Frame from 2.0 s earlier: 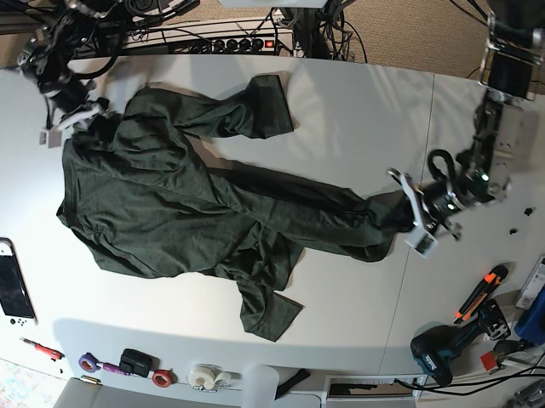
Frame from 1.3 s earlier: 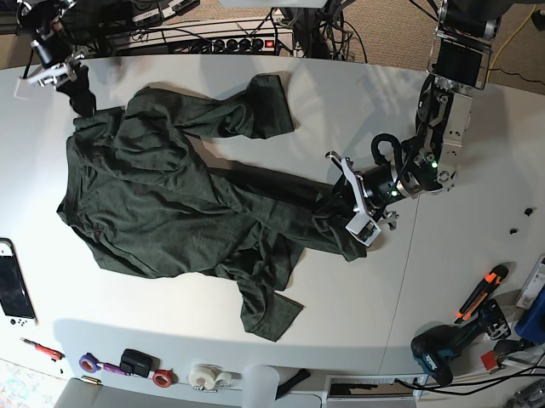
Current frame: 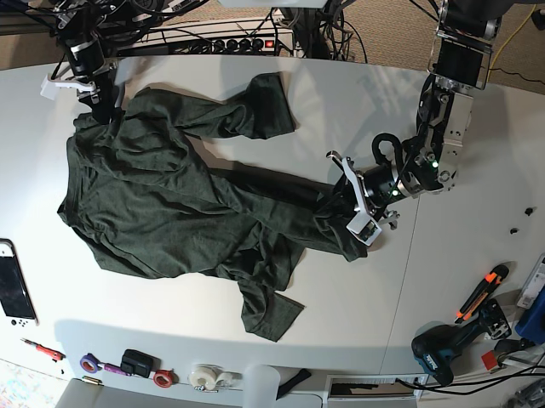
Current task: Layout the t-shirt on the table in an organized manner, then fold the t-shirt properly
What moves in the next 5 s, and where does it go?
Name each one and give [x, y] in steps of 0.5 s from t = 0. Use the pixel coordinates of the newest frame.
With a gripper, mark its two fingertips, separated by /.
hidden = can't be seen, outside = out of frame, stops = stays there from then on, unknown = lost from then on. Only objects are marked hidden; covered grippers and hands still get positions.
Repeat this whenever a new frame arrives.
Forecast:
dark green long-sleeved shirt: [203, 200] [203, 200] [202, 199] [202, 198] [202, 198] [202, 198] [202, 198] [202, 198] [200, 198] [198, 206] [206, 235]
robot's left gripper: [321, 218]/[320, 217] [321, 218]/[320, 217] [321, 213]/[320, 212] [322, 209]/[321, 208] [322, 209]/[321, 208] [322, 209]/[321, 208] [322, 209]/[321, 208] [336, 216]/[335, 215] [364, 216]/[363, 215] [374, 285]/[373, 284] [399, 382]/[397, 381]
robot's right gripper: [127, 125]/[125, 118] [130, 121]/[128, 115] [147, 103]/[142, 97] [146, 104]/[141, 98] [113, 103]/[111, 94] [129, 124]/[125, 116] [122, 137]/[117, 128] [90, 140]/[89, 139] [54, 143]/[53, 143] [58, 174]/[57, 173] [50, 254]/[49, 253]

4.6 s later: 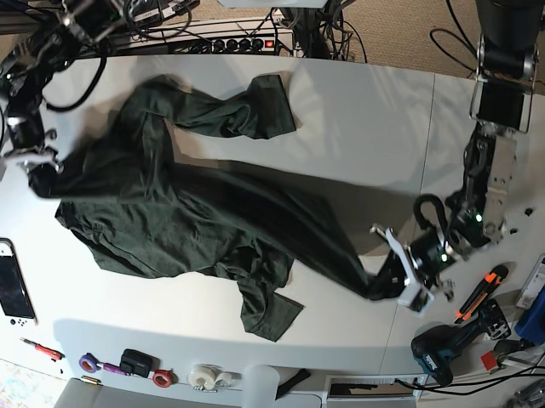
dark green long-sleeved shirt: [198, 207] [208, 241] [214, 236] [219, 221] [224, 211] [229, 201] [232, 196] stops
robot's left gripper: [375, 300]/[374, 299] [404, 399]/[402, 398] [390, 326]/[389, 325] [404, 258]/[402, 257] [428, 217]/[426, 216] [426, 191]/[425, 190] [418, 208]/[403, 198] [332, 153]/[321, 136] [275, 108]/[266, 87] [277, 112]/[267, 88] [279, 106]/[270, 82]
robot's right gripper: [54, 190]/[54, 190] [54, 270]/[54, 270] [54, 245]/[53, 245] [69, 183]/[68, 183] [51, 172]/[50, 172] [60, 132]/[59, 132] [59, 134]/[58, 134] [59, 134]/[58, 134] [54, 129]/[53, 129] [63, 118]/[63, 118] [63, 119]/[63, 118]

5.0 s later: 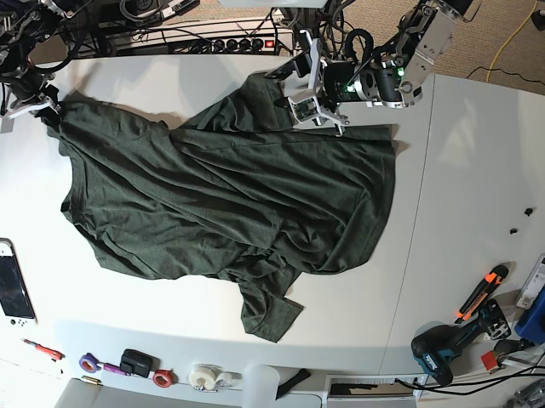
dark green long-sleeved shirt: [230, 193] [230, 192] [231, 193] [232, 192] [230, 195] [227, 199] [225, 203] stops
robot's left gripper: [279, 106]/[270, 82] [256, 91]/[248, 70] [294, 90]/[293, 88] [329, 71]/[328, 69] [372, 91]/[371, 89] [356, 115]/[355, 113] [417, 185]/[416, 183] [411, 168]/[410, 166] [388, 212]/[386, 210] [381, 281]/[379, 280] [373, 276]/[371, 274]
robot's right gripper: [63, 119]/[63, 118] [63, 119]/[63, 118] [62, 121]/[62, 121] [61, 122]/[61, 122] [49, 130]/[49, 130] [45, 149]/[44, 149] [45, 149]/[44, 149] [45, 149]/[44, 148] [47, 145]/[47, 145] [48, 139]/[47, 138] [49, 135]/[48, 135]

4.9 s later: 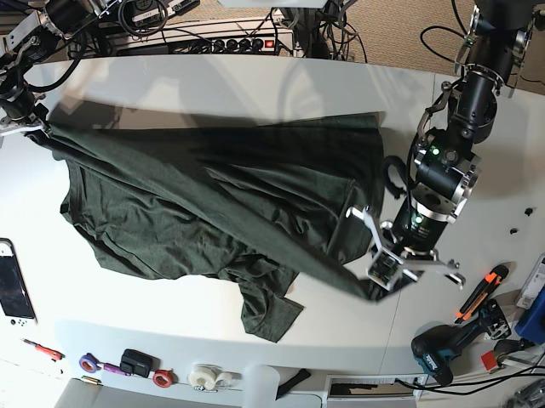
robot's left gripper: [382, 303]/[380, 301] [362, 213]/[361, 212] [357, 228]/[355, 226] [363, 169]/[362, 167] [382, 178]/[368, 164] [361, 131]/[343, 105] [380, 138]/[364, 113] [379, 149]/[368, 123] [381, 149]/[371, 125] [375, 153]/[365, 129] [351, 158]/[344, 133]
robot's right gripper: [49, 135]/[48, 135] [62, 134]/[61, 134] stops

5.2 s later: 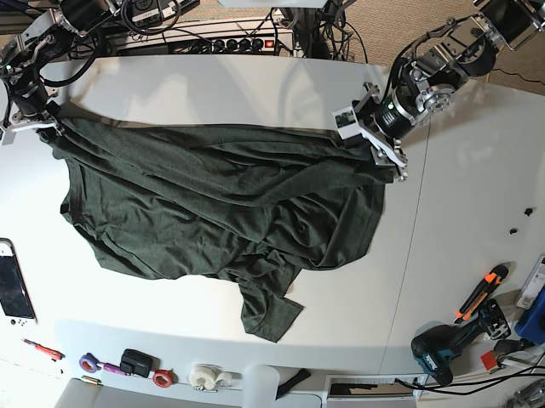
dark green long-sleeved shirt: [225, 203] [227, 199] [229, 194] [230, 183] [231, 175] stops
robot's left gripper: [358, 164]/[351, 140] [361, 151]/[360, 148] [390, 135]/[389, 132] [389, 111]/[388, 109] [396, 94]/[395, 92] [398, 86]/[397, 84] [406, 97]/[401, 85] [410, 102]/[404, 90] [417, 106]/[411, 94] [427, 127]/[420, 116] [372, 203]/[361, 191]
robot's right gripper: [59, 132]/[58, 132] [60, 132]/[59, 132] [73, 123]/[72, 123] [67, 96]/[67, 96] [69, 87]/[69, 87] [71, 84]/[70, 83] [74, 89]/[64, 82] [36, 86]/[29, 77] [34, 85]/[27, 76] [17, 104]/[11, 95] [30, 162]/[22, 156]

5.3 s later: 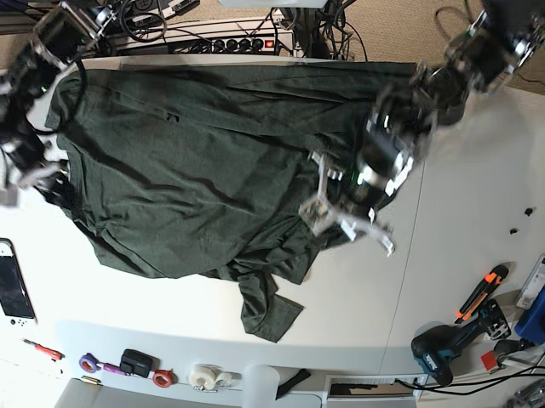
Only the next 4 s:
robot's left gripper: [326, 252]/[315, 239] [331, 311]/[317, 307] [326, 279]/[310, 276] [296, 281]/[283, 279] [294, 289]/[293, 289] [305, 282]/[293, 279] [305, 279]/[293, 277] [298, 279]/[297, 279] [330, 317]/[329, 317]
robot's right gripper: [81, 201]/[68, 198] [140, 198]/[125, 199] [155, 197]/[141, 197] stops

